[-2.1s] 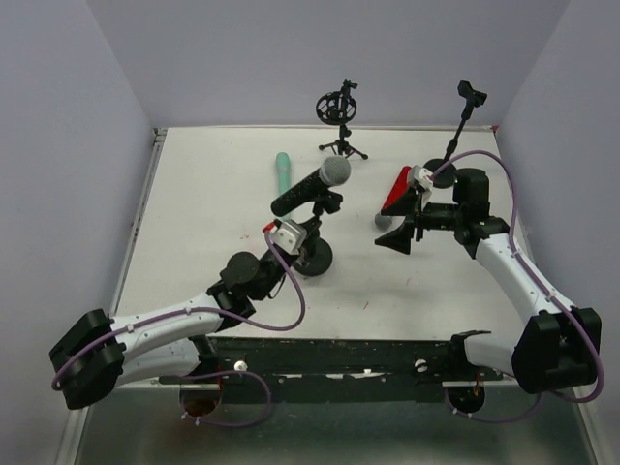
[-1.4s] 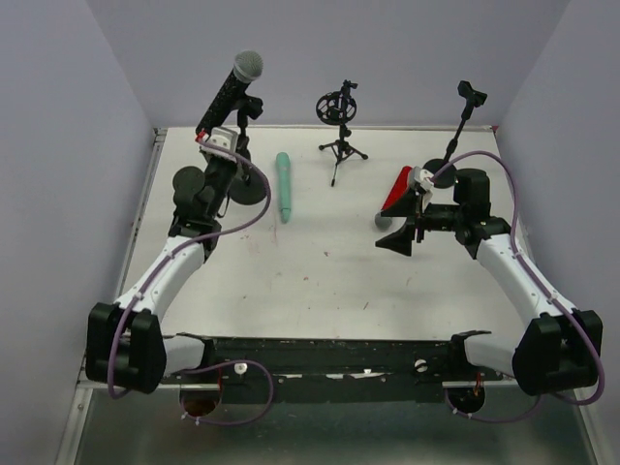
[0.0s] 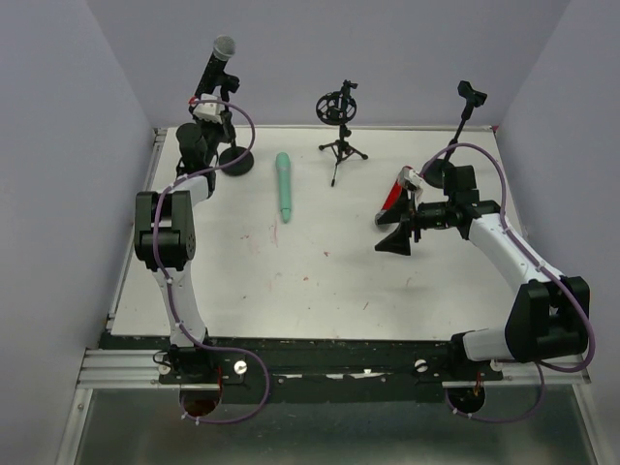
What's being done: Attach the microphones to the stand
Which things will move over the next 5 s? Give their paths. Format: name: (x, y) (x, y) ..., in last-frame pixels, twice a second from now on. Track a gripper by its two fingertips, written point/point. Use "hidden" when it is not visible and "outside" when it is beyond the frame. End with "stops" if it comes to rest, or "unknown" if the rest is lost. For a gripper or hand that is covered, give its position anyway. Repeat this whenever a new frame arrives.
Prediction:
black round-base microphone stand: (453, 137) (453, 137) (453, 137) (453, 137) (453, 137) (453, 137) (453, 137) (453, 137) (453, 141) (444, 170) (403, 218)
robot's left gripper: (226, 111)/(227, 111) (214, 110)/(232, 114) (212, 143)/(240, 149) (213, 146)/(242, 149) (220, 191)/(249, 198) (221, 195)/(250, 204) (221, 197)/(250, 205) (220, 198)/(250, 205) stops
robot's right gripper: (376, 246)/(378, 222) (376, 245)/(379, 220) (378, 244)/(381, 217) (387, 232)/(395, 206) (421, 149)/(452, 138) (436, 154)/(469, 151) (443, 148)/(474, 144) (443, 135)/(466, 130) (455, 130)/(457, 129) (448, 152)/(449, 150) (381, 223)/(381, 221)

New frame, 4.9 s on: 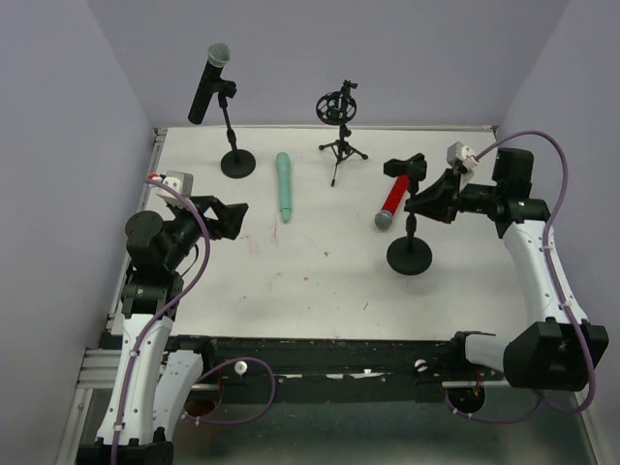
black round-base microphone stand: (409, 216) (386, 225) (363, 234) (365, 240) stops
red glitter microphone: (393, 199) (393, 199) (393, 199) (393, 199) (393, 199) (394, 199) (395, 200) (396, 201) (427, 162) (434, 141) (415, 154)
robot's left gripper: (215, 196)/(246, 203) (219, 196)/(249, 203) (222, 195)/(252, 204) (225, 196)/(253, 205) (225, 196)/(254, 206) (223, 196)/(252, 207) (223, 196)/(252, 207) (224, 196)/(253, 207) (266, 211)/(285, 244) (288, 194)/(302, 242) (367, 183)/(364, 218)
robot's right gripper: (405, 205)/(405, 203) (360, 229)/(360, 227) (354, 225)/(355, 223) (355, 235)/(357, 219) (383, 232)/(392, 202) (391, 189)/(410, 196) (396, 184)/(413, 197) (398, 188)/(407, 195) (430, 156)/(434, 168) (442, 102)/(440, 115) (409, 127)/(406, 138)

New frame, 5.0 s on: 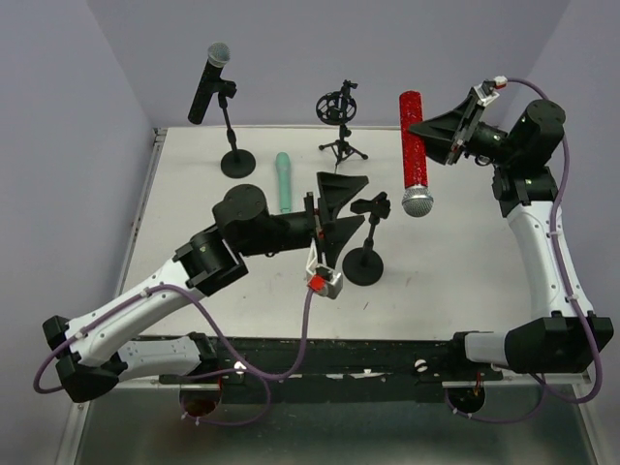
red glitter microphone: (415, 154) (397, 173) (395, 177) (386, 176) (371, 176) (294, 184) (286, 194) (326, 164) (337, 154) (340, 149) (343, 145)
robot's left gripper: (368, 183)/(365, 218) (404, 181)/(392, 203) (412, 182)/(402, 196) (413, 184)/(407, 193) (386, 172)/(385, 186) (285, 174)/(298, 195) (291, 182)/(301, 199) (337, 139)/(344, 154) (352, 137)/(359, 153) (346, 147)/(358, 172) (353, 166)/(363, 190)
robot's right gripper: (409, 128)/(406, 139) (388, 147)/(387, 158) (385, 152)/(383, 163) (386, 153)/(384, 164) (386, 150)/(383, 167) (381, 166)/(385, 160) (383, 178)/(380, 142) (367, 208)/(353, 173) (353, 208)/(342, 188) stops

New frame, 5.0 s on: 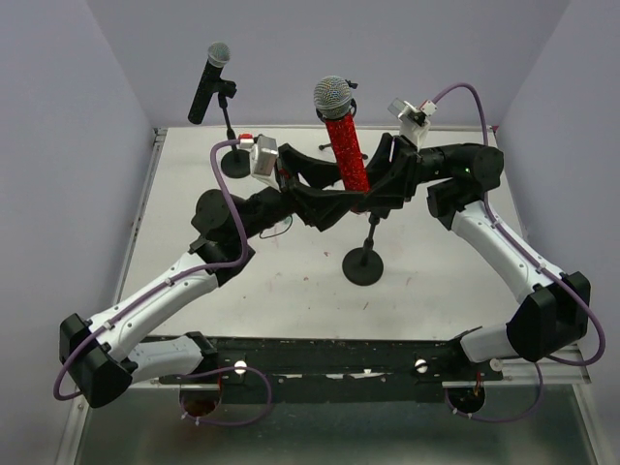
red glitter microphone: (343, 144) (343, 145) (344, 145) (301, 158) (298, 189) (301, 207) (301, 211) (302, 212) (303, 212) (308, 212) (323, 208)
robot's left gripper: (353, 165)/(363, 189) (363, 162)/(373, 182) (366, 166)/(372, 176) (315, 173)/(322, 186) (297, 215)/(304, 228) (296, 226)/(302, 239) (295, 225)/(301, 238) (296, 226)/(301, 239) (297, 226)/(302, 239) (299, 227)/(305, 239) (325, 225)/(330, 237)
robot's right gripper: (353, 203)/(345, 192) (353, 203)/(345, 192) (353, 204)/(344, 191) (380, 194)/(369, 164) (403, 152)/(411, 134) (402, 185)/(406, 156) (390, 216)/(389, 182) (375, 233)/(370, 199) (373, 230)/(369, 198) (372, 219)/(371, 206) (372, 222)/(371, 203)

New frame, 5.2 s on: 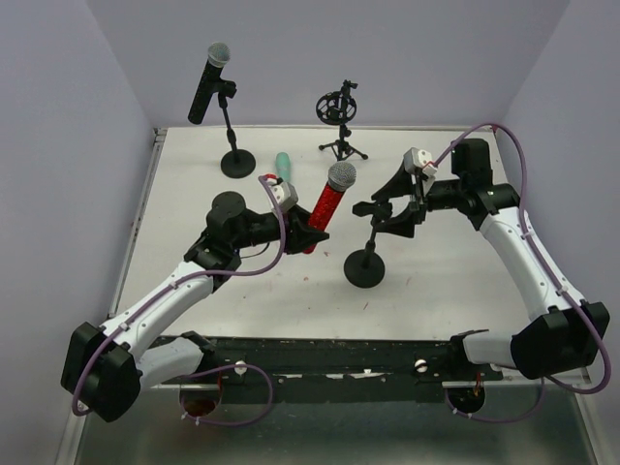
red glitter microphone: (328, 206) (330, 208) (341, 211) (355, 211) (360, 208) (359, 208) (356, 210) (358, 210) (357, 211) (357, 213) (355, 199)
robot's left gripper: (325, 222)/(330, 233) (325, 222)/(330, 234) (333, 227)/(338, 239) (355, 223)/(359, 235) (367, 220)/(372, 232) (370, 217)/(375, 229) (357, 204)/(370, 227) (336, 205)/(351, 231) (286, 203)/(309, 235) (269, 214)/(294, 245) (268, 214)/(293, 245)
robot's right gripper: (374, 228)/(371, 198) (375, 228)/(374, 198) (376, 219)/(375, 207) (378, 219)/(378, 206) (378, 219)/(377, 206) (377, 231)/(374, 205) (377, 237)/(372, 206) (376, 246)/(371, 215) (372, 256)/(368, 228) (368, 243)/(367, 235) (369, 234)/(369, 230)

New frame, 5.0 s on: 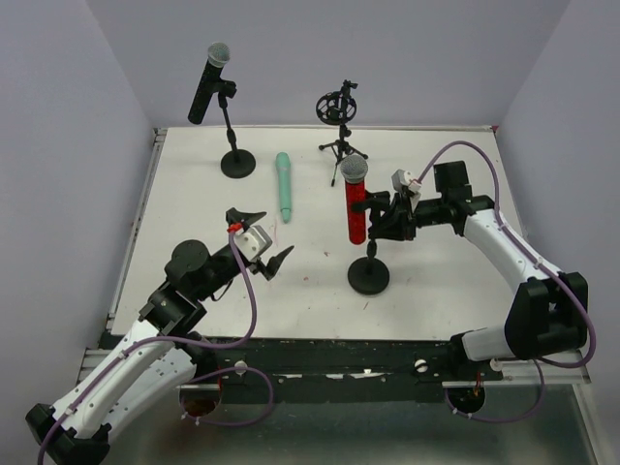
black round-base microphone stand: (370, 244) (408, 184) (430, 153) (443, 139) stops
red glitter microphone: (355, 199) (407, 133) (438, 101) (456, 87) stops
robot's left gripper: (267, 214)/(293, 245) (264, 213)/(291, 242) (263, 212)/(290, 241) (263, 211)/(289, 240) (260, 210)/(287, 239) (265, 214)/(292, 241) (289, 204)/(312, 217) (300, 178)/(325, 193) (256, 189)/(286, 210) (242, 196)/(273, 216) (242, 199)/(272, 219)
robot's right gripper: (369, 233)/(369, 230) (410, 166)/(412, 163) (437, 130)/(440, 129) (445, 128)/(453, 125) (441, 137)/(464, 128) (434, 164)/(455, 151) (420, 201)/(431, 189) (406, 211)/(418, 192) (368, 167)/(382, 144) (347, 135)/(362, 118) (336, 117)/(345, 107)

